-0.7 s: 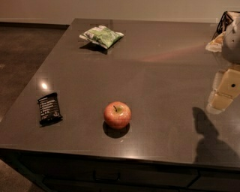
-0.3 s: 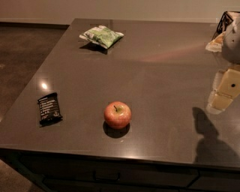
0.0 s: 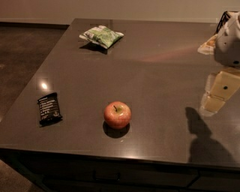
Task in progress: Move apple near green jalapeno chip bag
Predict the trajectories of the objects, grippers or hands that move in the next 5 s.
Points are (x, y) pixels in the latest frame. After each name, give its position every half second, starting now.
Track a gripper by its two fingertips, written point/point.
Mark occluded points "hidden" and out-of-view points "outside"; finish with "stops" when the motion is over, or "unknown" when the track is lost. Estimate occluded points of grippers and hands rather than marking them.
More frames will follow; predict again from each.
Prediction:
red apple: (117, 115) (117, 115) (117, 115) (117, 115) (117, 115) (117, 115) (118, 114) (119, 109) (115, 95) (111, 83) (108, 76)
robot gripper: (205, 113)/(199, 51) (183, 126)/(174, 63) (158, 138)/(148, 74) (134, 148)/(124, 84) (119, 150)/(110, 89) (115, 144)/(107, 92) (115, 134)/(109, 96) (115, 123)/(111, 96) (110, 109)/(108, 83) (105, 95)/(105, 72) (101, 87)/(105, 66)

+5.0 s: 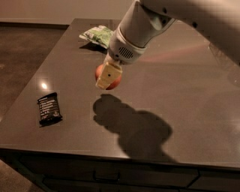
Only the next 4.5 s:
red apple: (108, 76) (113, 69) (118, 62) (124, 54) (125, 49) (124, 47) (123, 49) (120, 50) stops
robot gripper: (101, 87)/(105, 66) (105, 77)/(112, 59) (109, 68)/(119, 52) (113, 59)/(126, 46) (114, 53)/(128, 41) (114, 51)/(128, 40) (112, 54)/(128, 41) (110, 56)/(127, 42) (105, 56)/(128, 41) (101, 57)/(130, 40)

